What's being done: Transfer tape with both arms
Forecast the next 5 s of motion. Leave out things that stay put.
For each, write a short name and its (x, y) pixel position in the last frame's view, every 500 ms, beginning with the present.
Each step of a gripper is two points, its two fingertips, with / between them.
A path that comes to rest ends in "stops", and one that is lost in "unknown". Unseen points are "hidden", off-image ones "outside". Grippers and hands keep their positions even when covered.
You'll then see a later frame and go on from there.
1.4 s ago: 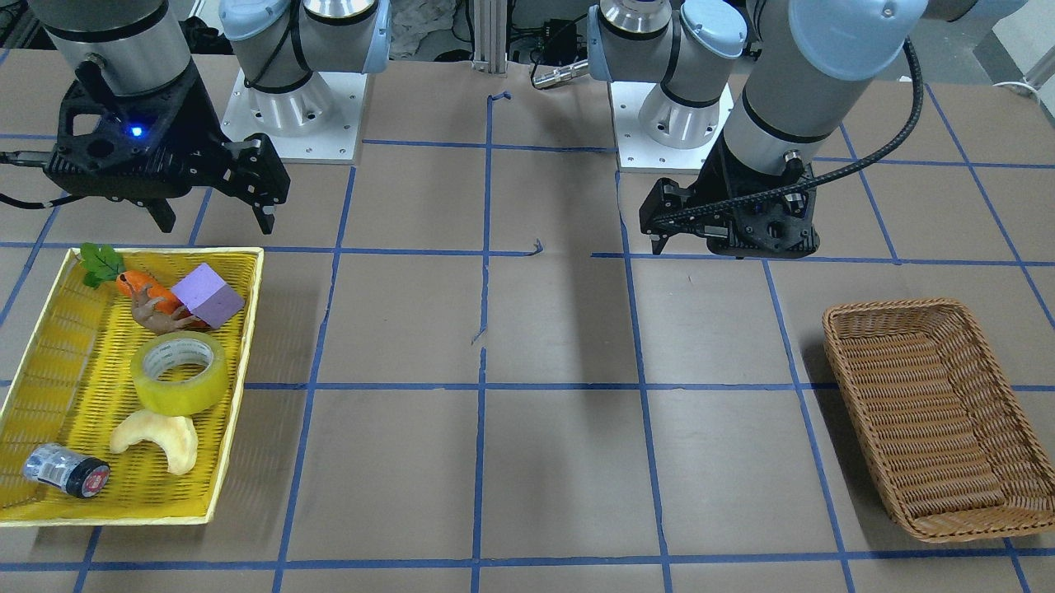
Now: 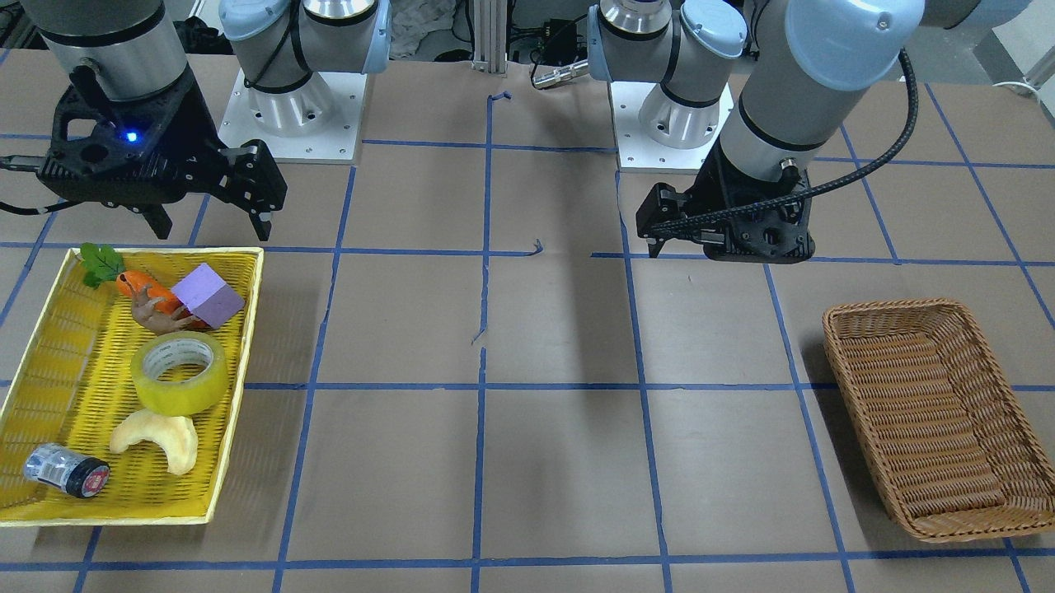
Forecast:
toy carrot: (130, 280) (130, 280) (130, 280) (130, 280) (130, 280) (130, 280) (131, 280) (132, 279) (135, 278) (144, 278) (158, 278)
small jar with black lid: (66, 471) (66, 471) (66, 471) (66, 471) (66, 471) (66, 471) (64, 470) (59, 468) (56, 466) (55, 463) (50, 457)
robot's right gripper: (264, 235)/(172, 233) (263, 236)/(172, 234) (260, 240)/(169, 239) (260, 241)/(168, 239) (255, 245)/(163, 245) (175, 300)/(84, 315) (178, 360)/(100, 390) (189, 377)/(121, 409) (174, 381)/(132, 402) (178, 375)/(133, 398) (159, 385)/(143, 393)

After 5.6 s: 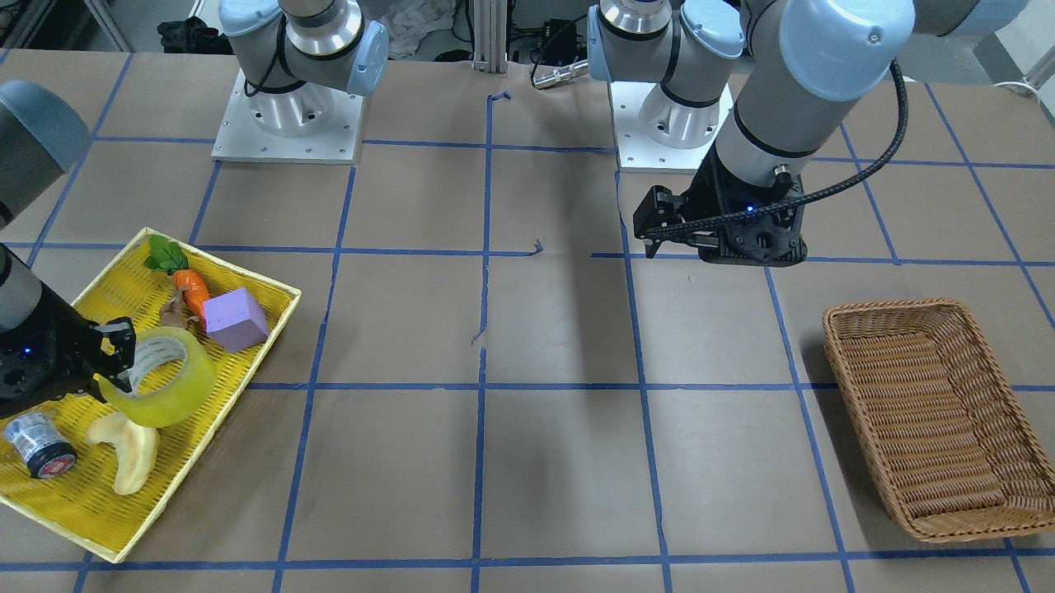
yellow tape roll: (160, 376) (232, 420) (301, 460) (368, 477) (434, 484) (474, 489) stops
robot's left gripper: (725, 256)/(652, 253) (725, 256)/(653, 253) (725, 257)/(653, 253) (726, 257)/(653, 254) (726, 257)/(653, 254) (726, 257)/(653, 254) (730, 268)/(657, 265) (722, 327)/(646, 324) (650, 393)/(577, 386) (588, 451)/(518, 443) (564, 489)/(496, 482)
robot's right gripper: (128, 389)/(111, 398) (176, 421)/(158, 428) (292, 478)/(274, 483) (392, 500)/(376, 501) (449, 489)/(434, 489) (458, 483)/(425, 483) (429, 437)/(355, 439) (306, 297)/(220, 296) (294, 235)/(210, 232) stops

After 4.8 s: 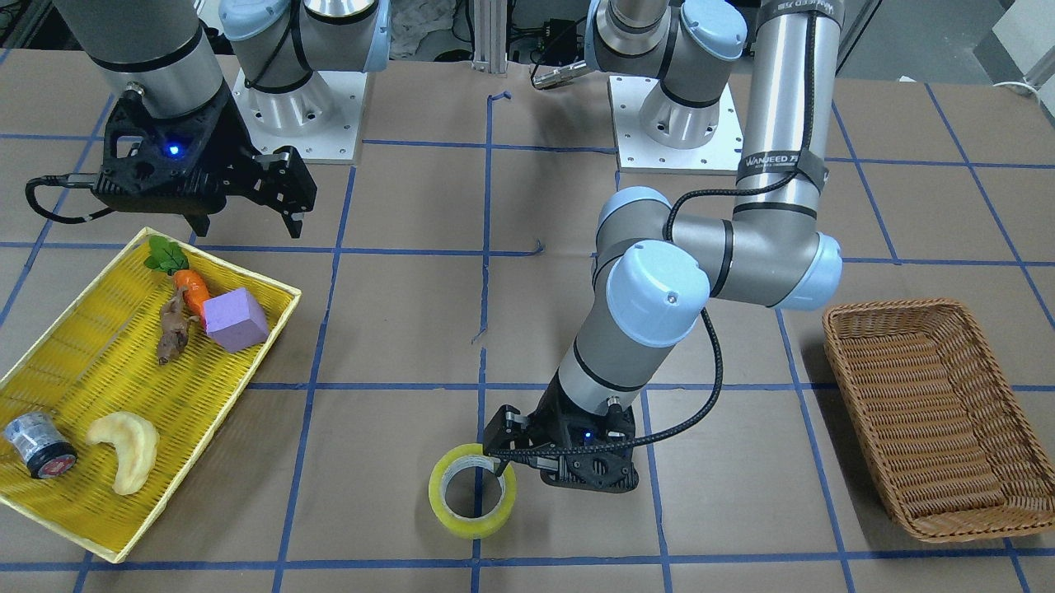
yellow tape roll: (471, 489) (472, 489) (479, 484) (486, 479) (502, 473) (601, 444) (783, 387) (872, 361) (913, 352) (938, 355) (933, 382)
robot's left gripper: (572, 475)/(502, 467) (556, 492)/(491, 486) (542, 489)/(479, 485) (527, 489)/(494, 486) (548, 479)/(532, 477) (659, 440)/(642, 441) (828, 389)/(811, 389) (944, 346)/(929, 344) (978, 338)/(963, 336) (976, 362)/(961, 362) (978, 388)/(940, 389)

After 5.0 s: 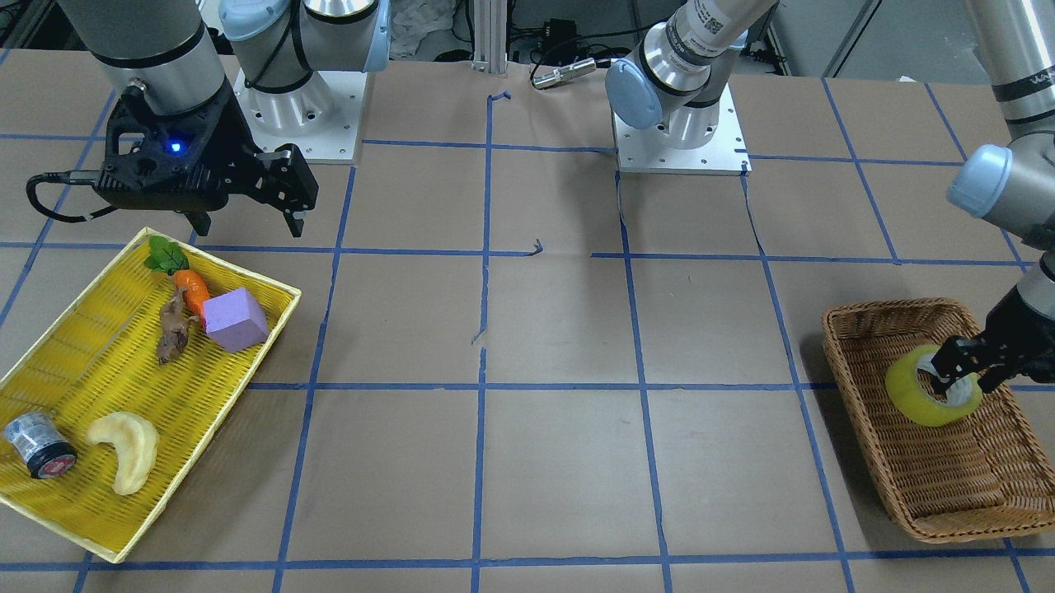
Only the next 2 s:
robot's left gripper: (981, 388)/(939, 389) (984, 383)/(917, 387) (853, 325)/(780, 326) (730, 263)/(653, 254) (723, 249)/(646, 239)

